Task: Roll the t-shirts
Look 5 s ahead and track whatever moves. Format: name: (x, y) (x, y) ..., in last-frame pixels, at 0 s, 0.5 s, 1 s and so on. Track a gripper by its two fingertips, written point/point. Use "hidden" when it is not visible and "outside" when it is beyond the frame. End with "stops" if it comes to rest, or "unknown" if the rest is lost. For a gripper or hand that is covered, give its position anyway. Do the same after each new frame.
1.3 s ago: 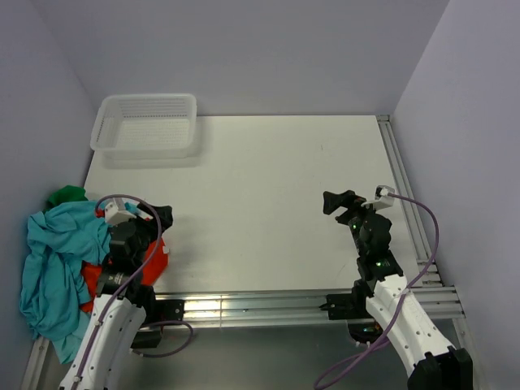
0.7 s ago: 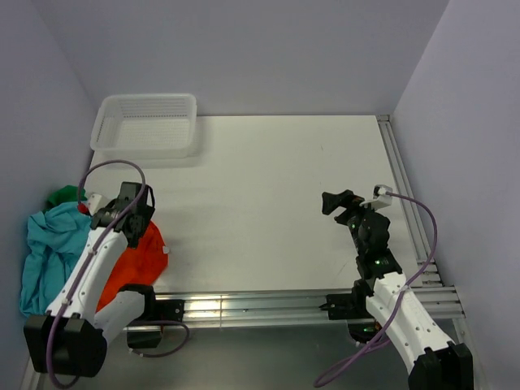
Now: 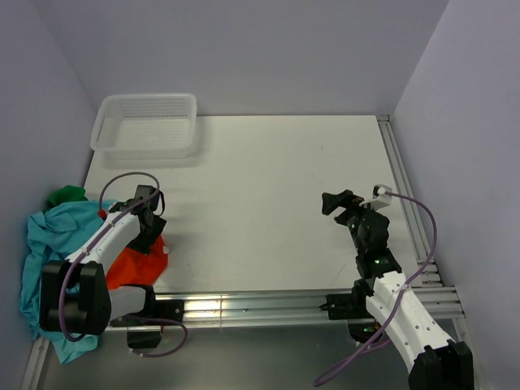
orange t-shirt: (128, 264) (173, 197) (217, 129) (264, 68) (307, 138) (302, 172) (301, 179) (297, 195) (294, 210) stops
robot's left gripper: (148, 251)/(158, 233) (157, 243)/(157, 243) (208, 181)/(208, 181) (199, 83)/(199, 83) (262, 170)/(270, 166) (219, 184)/(232, 178) (212, 201)/(227, 193) (201, 204)/(216, 194) (199, 206)/(213, 197) (160, 203)/(170, 191) (163, 209)/(172, 198)
robot's right gripper: (325, 193)/(345, 200) (325, 192)/(346, 200) (325, 192)/(346, 200) (326, 191)/(347, 199) (333, 191)/(353, 199) (317, 194)/(334, 200) (276, 193)/(285, 194) (276, 246)/(289, 244) (263, 230)/(280, 226) (216, 224)/(229, 217) (211, 219)/(221, 213)

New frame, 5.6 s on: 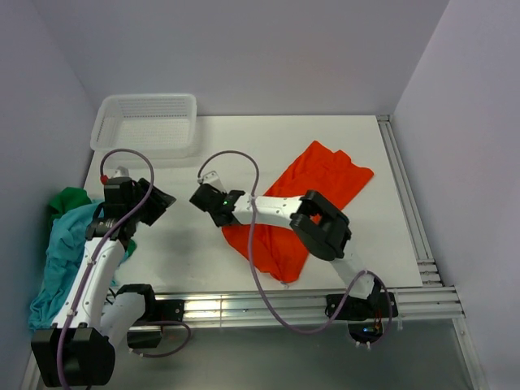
orange t-shirt: (294, 210) (305, 213) (321, 232) (327, 240) (327, 240) (325, 239) (256, 179) (247, 164) (280, 185) (250, 228) (247, 237)
robot's left gripper: (165, 208)/(173, 199) (187, 206)/(197, 198) (243, 183)/(256, 176) (264, 185)/(276, 178) (274, 174)/(284, 168) (280, 171)/(280, 171) (173, 93)/(173, 93) (145, 109)/(145, 109) (107, 133)/(107, 133) (132, 143)/(132, 143) (168, 164)/(168, 164)
robot's right gripper: (225, 215)/(225, 215) (292, 192)/(292, 192) (354, 214)/(354, 214) (356, 228)/(356, 228) (355, 229)/(355, 229) (354, 229)/(354, 229) (326, 200)/(326, 200) (337, 146)/(337, 146) (372, 157)/(372, 157) (365, 135)/(365, 135) (324, 151)/(324, 151)

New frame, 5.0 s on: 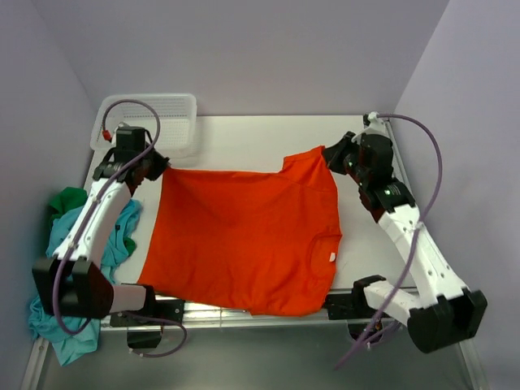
orange t-shirt: (247, 237) (248, 200) (246, 202) (245, 204) (245, 204) (245, 203) (243, 201) (240, 195) stops
robot's left gripper: (168, 164)/(168, 164) (174, 130)/(185, 118) (158, 161)/(171, 147) (169, 219)/(179, 208) (177, 228)/(185, 218) (176, 230)/(184, 220) (173, 221)/(182, 212) (175, 220)/(184, 211) (175, 219)/(186, 209) (171, 215)/(181, 205) (171, 216)/(181, 207)
robot's right gripper: (324, 151)/(324, 151) (308, 102)/(325, 112) (316, 160)/(330, 167) (309, 220)/(322, 227) (316, 244)/(328, 252) (322, 259)/(322, 259) (307, 215)/(307, 215) (286, 179)/(286, 179) (295, 197)/(303, 199) (290, 214)/(297, 216) (287, 216)/(294, 218)

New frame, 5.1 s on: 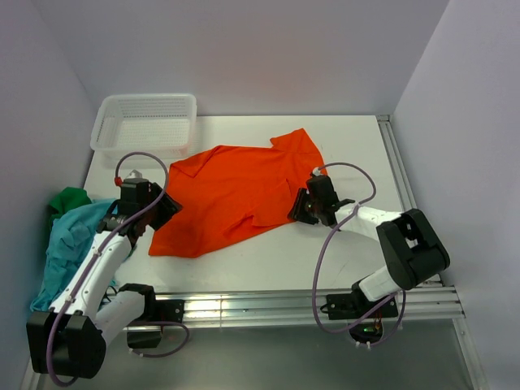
orange t-shirt: (238, 193) (238, 193) (239, 194) (242, 196) (248, 198) (249, 197) (249, 197) (250, 196) (252, 194) (254, 187) (256, 183)
robot's left gripper: (170, 216)/(181, 206) (170, 217)/(180, 207) (170, 217)/(180, 207) (171, 218)/(181, 208) (171, 236)/(179, 225) (160, 248)/(168, 236) (168, 258)/(175, 248) (175, 258)/(175, 258) (172, 248)/(172, 248) (171, 226)/(171, 226) (169, 218)/(169, 218)
robot's right gripper: (288, 216)/(295, 218) (290, 217)/(298, 219) (293, 220)/(293, 220) (314, 225)/(314, 225) (329, 234)/(329, 234) (331, 223)/(331, 223) (332, 219)/(332, 219) (332, 221)/(332, 221) (338, 216)/(338, 216) (335, 199)/(335, 199) (341, 198)/(341, 198)

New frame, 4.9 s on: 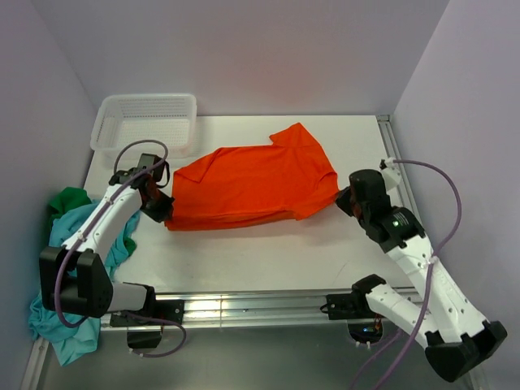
robot's left gripper: (169, 218)/(169, 218) (170, 228)/(170, 228) (170, 228)/(170, 228) (173, 224)/(173, 224) (174, 219)/(174, 219) (176, 217)/(176, 217) (176, 208)/(176, 208) (176, 207)/(176, 207) (176, 205)/(176, 205) (176, 203)/(176, 203) (169, 202)/(179, 192)
robot's right gripper: (339, 194)/(339, 194) (349, 233)/(349, 233) (352, 234)/(352, 234) (348, 212)/(348, 212) (339, 202)/(339, 202) (336, 193)/(336, 193) (332, 182)/(332, 182) (325, 176)/(325, 176) (319, 169)/(319, 169) (314, 167)/(315, 167) (309, 163)/(323, 167)

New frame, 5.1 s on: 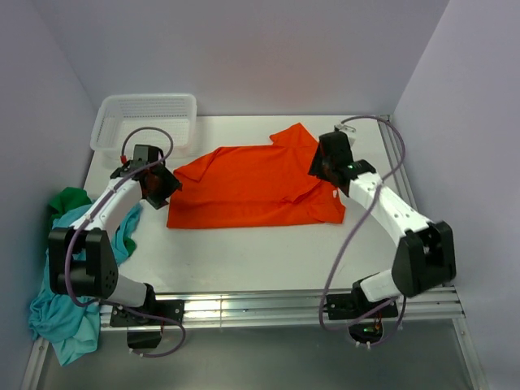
robot's left gripper: (168, 202)/(180, 189) (167, 225)/(186, 207) (175, 230)/(187, 217) (177, 229)/(183, 221) (179, 222)/(179, 222) (177, 224)/(177, 224) stops
robot's right gripper: (314, 168)/(327, 173) (328, 213)/(341, 219) (326, 219)/(337, 227) (328, 219)/(338, 229) (335, 218)/(341, 225) (340, 206)/(340, 206) (338, 206)/(345, 214) (333, 209)/(341, 217) (328, 215)/(338, 223) (330, 212)/(338, 219) (337, 213)/(337, 213)

